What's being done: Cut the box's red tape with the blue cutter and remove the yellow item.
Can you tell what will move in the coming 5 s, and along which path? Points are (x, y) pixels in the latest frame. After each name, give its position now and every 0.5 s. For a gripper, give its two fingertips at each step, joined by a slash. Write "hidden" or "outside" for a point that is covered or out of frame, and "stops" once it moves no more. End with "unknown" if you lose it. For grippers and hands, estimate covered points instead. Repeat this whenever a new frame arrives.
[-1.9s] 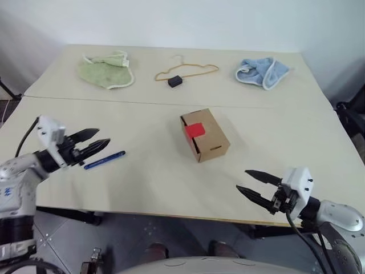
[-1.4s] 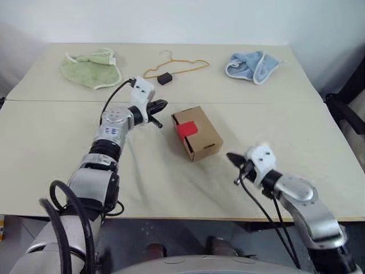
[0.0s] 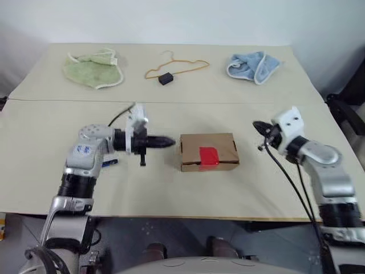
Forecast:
cardboard box with red tape: (209, 152) (211, 152) (206, 153) (203, 152) (208, 153) (210, 154) (213, 155) (213, 155) (213, 155) (217, 155) (218, 155)
blue cutter: (96, 166) (96, 166) (96, 166) (96, 166) (95, 167) (93, 168) (91, 170) (97, 166) (95, 167) (98, 167) (111, 169)
left gripper: (175, 141)/(175, 143) (186, 133)/(186, 135) (191, 152)/(191, 154) (183, 153)/(183, 155) (174, 157)/(176, 161) (135, 157)/(140, 166) (96, 156)/(104, 170) (49, 161)/(62, 179) (74, 161)/(83, 181) (91, 164)/(96, 177) (107, 169)/(108, 174)
right gripper: (253, 122)/(253, 124) (229, 162)/(228, 164) (221, 148)/(221, 150) (219, 142)/(219, 145) (224, 143)/(223, 148) (236, 143)/(234, 155) (248, 143)/(245, 162) (238, 153)/(233, 188) (239, 162)/(233, 200) (245, 164)/(237, 201) (247, 159)/(238, 196)

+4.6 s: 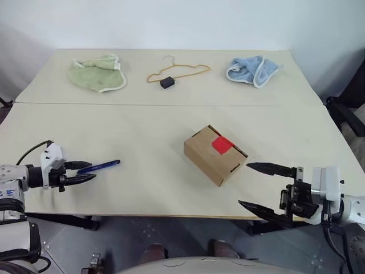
blue cutter: (99, 167) (113, 170) (184, 199) (191, 199) (193, 199) (194, 198) (194, 198) (194, 197) (196, 195) (198, 193) (202, 192)
left gripper: (92, 164)/(96, 175) (111, 170)/(111, 174) (180, 197)/(179, 203) (190, 197)/(189, 202) (192, 197)/(192, 202) (192, 197)/(192, 202) (193, 196)/(192, 201) (193, 196)/(193, 200) (195, 193)/(194, 198) (196, 191)/(195, 196) (199, 188)/(198, 195)
right gripper: (246, 164)/(238, 201) (248, 158)/(238, 195) (238, 186)/(230, 219) (220, 191)/(218, 198) (214, 194)/(214, 197) (207, 191)/(207, 195) (202, 191)/(203, 195) (204, 194)/(205, 197) (207, 193)/(205, 197) (211, 193)/(205, 197) (212, 192)/(202, 197)

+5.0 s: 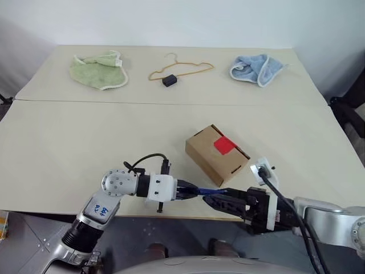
blue cutter: (202, 192) (202, 190) (203, 188) (204, 188) (213, 183) (230, 166) (236, 140) (242, 121) (241, 125) (240, 126) (248, 134)
left gripper: (199, 188)/(198, 195) (200, 187)/(199, 193) (200, 186)/(200, 192) (201, 184)/(200, 193) (178, 173)/(178, 183) (157, 154)/(157, 160) (187, 146)/(188, 151) (212, 140)/(212, 143) (214, 143)/(214, 145) (218, 143)/(218, 145) (221, 145)/(221, 147)
right gripper: (212, 192)/(202, 197) (210, 190)/(204, 194) (208, 188)/(205, 191) (208, 187)/(206, 190) (221, 182)/(219, 185) (242, 165)/(241, 168) (247, 138)/(246, 141) (253, 117)/(252, 120) (249, 121)/(248, 124) (246, 120)/(246, 123) (260, 135)/(258, 138)

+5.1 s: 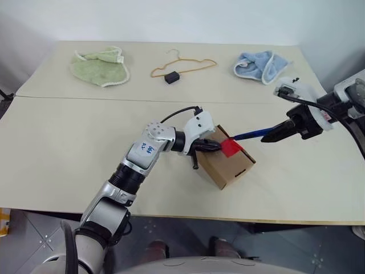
blue cutter: (250, 135) (245, 131) (245, 133) (246, 133) (248, 136) (254, 143) (260, 149) (265, 155) (270, 164) (283, 154) (287, 143)
left gripper: (221, 146)/(221, 148) (221, 146)/(221, 148) (221, 146)/(221, 149) (221, 147)/(221, 150) (222, 148)/(222, 151) (222, 149)/(222, 151) (221, 150)/(221, 152) (221, 150)/(221, 152) (221, 150)/(221, 152) (220, 150)/(220, 152) (195, 154)/(195, 156)
right gripper: (262, 138)/(261, 141) (256, 133)/(254, 137) (258, 135)/(256, 138) (259, 137)/(258, 140) (265, 143)/(263, 146) (272, 155)/(271, 159) (280, 168)/(279, 172) (285, 177)/(284, 181) (289, 187)/(288, 191) (298, 182)/(297, 185) (301, 165)/(294, 169)

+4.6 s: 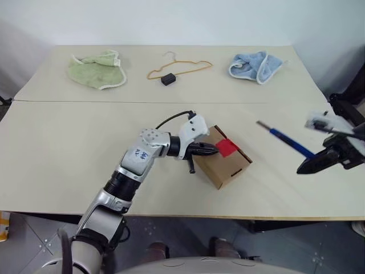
cardboard box with red tape: (221, 157) (221, 157) (221, 157) (208, 163) (195, 169) (190, 172) (189, 172) (188, 172) (188, 172) (190, 173) (195, 174)
blue cutter: (287, 140) (287, 144) (286, 147) (284, 148) stops
left gripper: (219, 150)/(219, 151) (189, 156)/(189, 157) (167, 160)/(167, 162) (172, 163)/(172, 165) (177, 166)/(177, 168) (175, 161)/(175, 163) (177, 149)/(177, 151) (187, 152)/(187, 155) (191, 156)/(191, 158) (191, 159)/(191, 161) (193, 161)/(193, 163)
right gripper: (298, 170)/(297, 173) (301, 164)/(294, 169) (310, 156)/(294, 164) (262, 164)/(254, 170) (214, 172)/(214, 175) (215, 168)/(210, 174) (219, 158)/(208, 167) (218, 163)/(204, 172) (220, 166)/(206, 174) (223, 165)/(209, 174) (230, 167)/(219, 172)

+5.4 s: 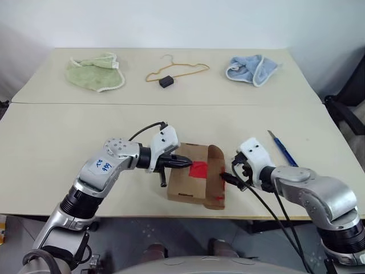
cardboard box with red tape: (195, 175) (195, 175) (193, 174) (200, 172) (233, 166) (263, 157) (265, 160) (258, 160) (257, 158) (262, 159) (244, 160)
blue cutter: (282, 148) (282, 148) (282, 148) (283, 149) (289, 152) hidden hidden hidden hidden hidden (288, 151)
left gripper: (192, 162)/(192, 164) (191, 163)/(191, 164) (189, 162)/(189, 164) (194, 162)/(194, 163) (222, 159)/(222, 161) (240, 159)/(240, 162) (232, 167)/(232, 169) (250, 166)/(250, 168) (257, 158)/(257, 160) (238, 164)/(238, 167) (205, 163)/(205, 164)
right gripper: (225, 173)/(220, 174) (217, 172)/(215, 174) (206, 171)/(204, 172) (211, 168)/(209, 170) (242, 158)/(241, 160) (268, 144)/(267, 146) (262, 147)/(262, 150) (253, 150)/(253, 152) (249, 148)/(249, 150) (270, 143)/(269, 146) (260, 154)/(259, 155)

